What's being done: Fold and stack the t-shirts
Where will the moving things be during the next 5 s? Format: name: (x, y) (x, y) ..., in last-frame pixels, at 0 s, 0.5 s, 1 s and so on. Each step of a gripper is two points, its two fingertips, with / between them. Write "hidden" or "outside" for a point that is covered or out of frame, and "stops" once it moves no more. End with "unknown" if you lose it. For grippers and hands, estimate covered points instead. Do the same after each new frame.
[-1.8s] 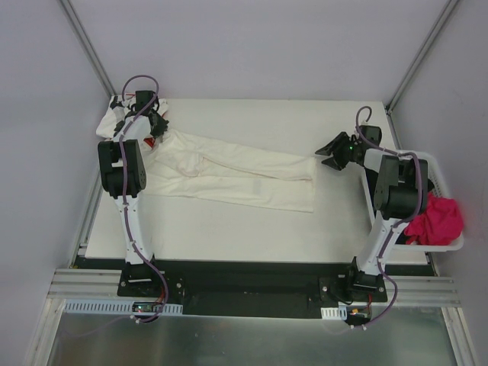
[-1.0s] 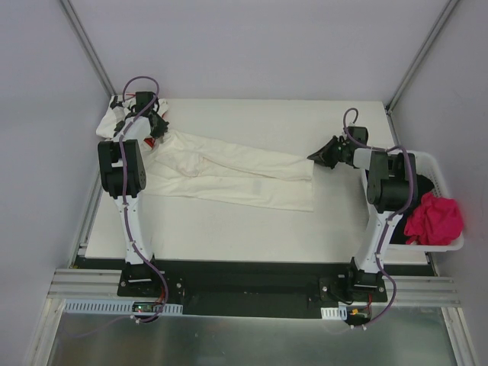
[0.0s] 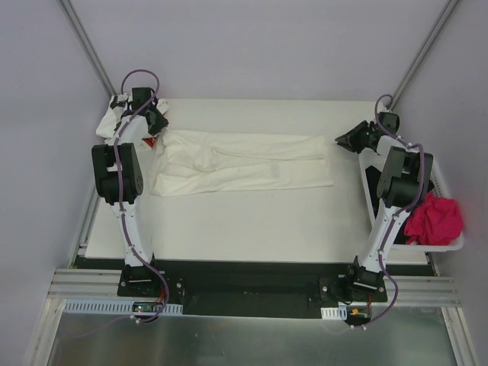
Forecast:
cream t-shirt: (240, 162) (240, 162) (240, 162) (241, 162) (242, 162) (242, 162) (241, 158) (242, 151) stops
robot's left gripper: (160, 129)/(165, 125) (160, 134)/(173, 124) (178, 128)/(195, 119) (186, 158)/(201, 147) (186, 158)/(200, 147) (184, 153)/(197, 142) (182, 143)/(193, 130) (193, 122)/(203, 110) (201, 117)/(212, 105) (229, 108)/(242, 101) (248, 177)/(263, 170)
robot's right gripper: (337, 140)/(338, 143) (334, 137)/(336, 140) (283, 141)/(283, 141) (284, 146)/(284, 146) (305, 152)/(305, 153) (313, 147)/(314, 148) (320, 128)/(320, 129) (321, 125)/(322, 126) (322, 129)/(322, 130) (319, 139)/(320, 140) (319, 141)/(320, 143)

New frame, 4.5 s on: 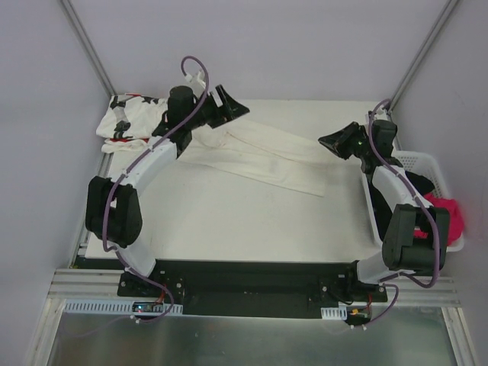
cream t-shirt: (242, 149) (242, 149) (242, 149) (242, 149) (242, 149) (242, 149) (243, 156) (241, 173) (236, 192) (232, 198) (231, 198)
robot's left gripper: (233, 115)/(246, 108) (248, 178)/(264, 171) (247, 181)/(262, 171) (246, 182)/(259, 172) (255, 174)/(261, 169) (257, 173)/(258, 173) (254, 183)/(254, 182) (241, 205)/(241, 205) (224, 221)/(224, 220) (216, 228)/(216, 227) (215, 228)/(216, 227)
robot's right gripper: (319, 139)/(320, 140) (319, 141)/(320, 143) (322, 142)/(322, 143) (326, 140)/(327, 142) (332, 139)/(333, 141) (334, 138)/(335, 140) (335, 137)/(335, 139) (335, 135)/(336, 137) (320, 138)/(321, 141) (269, 137)/(271, 140) (250, 154)/(252, 157)

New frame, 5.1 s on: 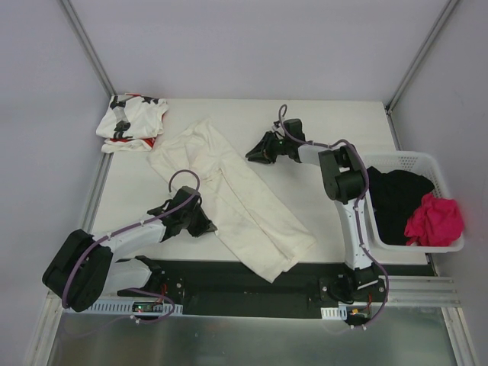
cream t-shirt: (231, 198) (230, 199) (229, 200) (241, 192) (266, 188) (275, 189) (275, 189) (275, 189) (275, 189) (275, 187) (269, 179)
robot's left gripper: (215, 228)/(216, 228) (215, 229)/(215, 228) (213, 229)/(214, 228) (217, 216)/(220, 214) (214, 215)/(226, 208) (213, 212)/(225, 205) (213, 185)/(224, 178) (229, 152)/(235, 147) (236, 150)/(241, 147) (241, 146)/(241, 145) (239, 132)/(239, 132)
robot's right gripper: (246, 156)/(248, 159) (232, 164)/(234, 166) (236, 163)/(236, 163) (253, 154)/(253, 154) (286, 153)/(286, 153) (300, 158)/(301, 160) (308, 140)/(310, 143) (317, 136)/(319, 138) (318, 135)/(320, 137) (319, 135)/(322, 138) (319, 147)/(321, 149)

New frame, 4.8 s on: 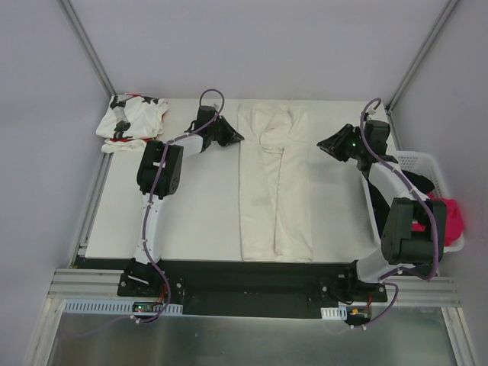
cream t-shirt: (275, 182) (257, 171) (252, 169) stops
robot's left gripper: (242, 138)/(243, 137) (224, 125)/(225, 125) (218, 132)/(227, 122) (205, 161)/(216, 151) (204, 209)/(218, 202) (203, 229)/(218, 223) (209, 234)/(224, 229) (211, 234)/(225, 229) (216, 234)/(229, 230) (221, 235)/(233, 232) (224, 236)/(227, 235)
robot's right gripper: (319, 144)/(321, 146) (319, 151)/(321, 154) (318, 152)/(321, 155) (303, 179)/(307, 182) (301, 205)/(307, 208) (297, 225)/(304, 227) (289, 236)/(297, 238) (280, 232)/(288, 234) (277, 232)/(285, 234) (275, 233)/(283, 235) (279, 234)/(282, 235)

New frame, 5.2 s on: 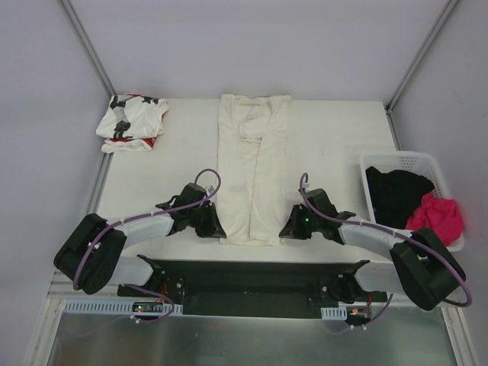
cream t-shirt: (252, 169) (252, 169) (253, 164) (253, 153) (253, 146) (253, 143) (253, 141) stops
robot's left gripper: (225, 236)/(226, 236) (226, 233)/(226, 232) (228, 220)/(229, 220) (227, 195)/(228, 195) (227, 168)/(228, 167) (227, 156)/(228, 156) (228, 146)/(228, 146) (226, 141)/(227, 141) (223, 145)/(236, 141) (216, 130)/(234, 125) (236, 153)/(254, 151)
robot's right gripper: (280, 235)/(281, 235) (281, 235)/(281, 235) (279, 219)/(279, 219) (282, 201)/(282, 201) (283, 177)/(283, 177) (284, 156)/(284, 156) (283, 149)/(283, 149) (281, 140)/(281, 140) (280, 143)/(281, 144) (293, 127)/(295, 129) (276, 153)/(276, 153)

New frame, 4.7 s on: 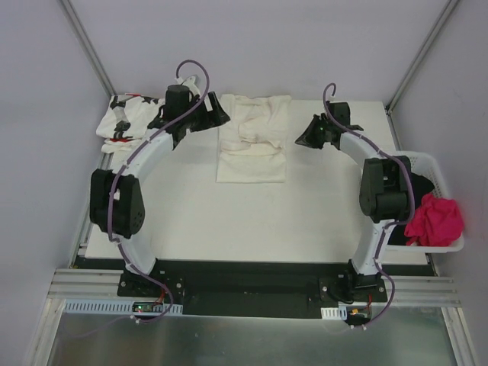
robot's left gripper: (212, 123)/(230, 119) (238, 171)/(255, 168) (245, 167)/(260, 164) (246, 169)/(261, 166) (246, 171)/(261, 168) (246, 172)/(261, 169) (246, 172)/(261, 168) (247, 169)/(262, 166) (239, 153)/(253, 150) (237, 146)/(251, 143) (240, 128)/(254, 125)
robot's right gripper: (296, 142)/(296, 142) (265, 159)/(265, 159) (261, 155)/(261, 155) (262, 157)/(262, 157) (263, 149)/(263, 149) (272, 126)/(272, 126) (284, 143)/(284, 143) (268, 150)/(268, 150) stops

